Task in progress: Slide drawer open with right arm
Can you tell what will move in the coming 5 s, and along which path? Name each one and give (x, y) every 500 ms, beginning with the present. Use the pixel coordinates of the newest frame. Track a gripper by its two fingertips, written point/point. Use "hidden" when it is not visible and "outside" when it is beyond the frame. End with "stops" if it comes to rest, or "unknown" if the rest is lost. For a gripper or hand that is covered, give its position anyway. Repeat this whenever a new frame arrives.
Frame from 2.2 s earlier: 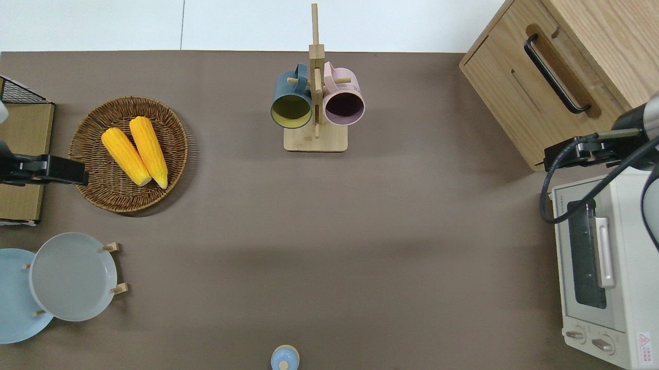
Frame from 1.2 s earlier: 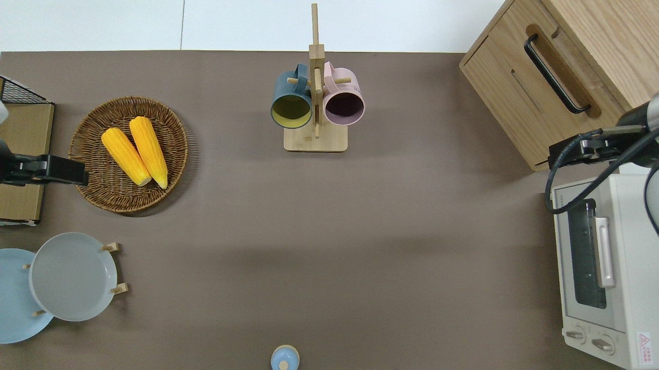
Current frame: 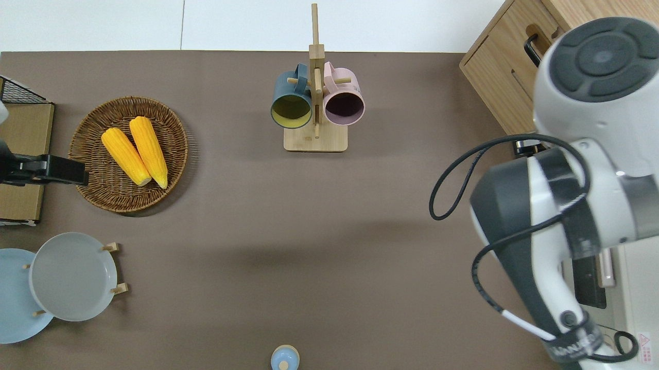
robot's right gripper: (605, 142)/(541, 154) (576, 129)/(519, 146) (574, 108)/(526, 130) (568, 78)/(528, 105) (570, 51)/(537, 81) (561, 48)/(537, 78) (566, 50)/(547, 73) (555, 59)/(547, 69) (553, 63)/(548, 69) stops

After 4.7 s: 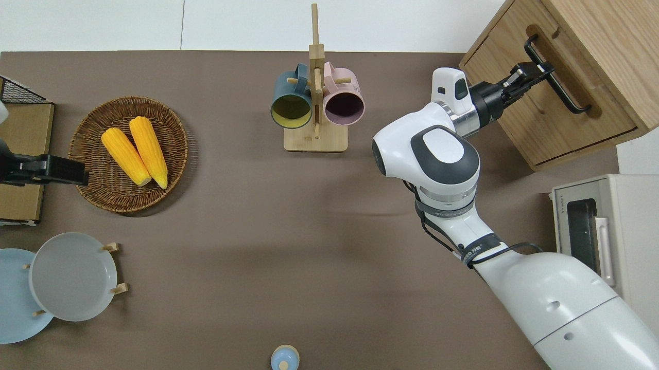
wooden drawer with black handle: (603, 53) (595, 59) (576, 69) (557, 80) (541, 90) (528, 98) (513, 108) (507, 111) stops
small green carton: hidden hidden hidden (552, 99) (535, 108) (520, 118) (504, 130) (499, 134) stops
robot's right gripper: (554, 63)/(548, 69) (546, 70)/(540, 75) (522, 86)/(517, 91) (489, 106)/(485, 111) (465, 121)/(462, 125) (445, 136)/(442, 140) (435, 143)/(432, 147) (432, 148)/(428, 154) (430, 154)/(416, 167) (431, 164)/(404, 176) (451, 160)/(406, 172)

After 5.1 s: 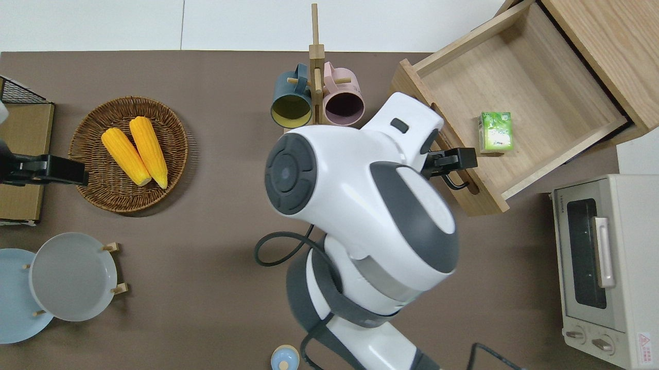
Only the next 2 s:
robot's right gripper: (462, 160)/(412, 170) (501, 163)/(440, 165) (549, 159)/(487, 156) (593, 153)/(536, 149) (598, 149)/(542, 147)

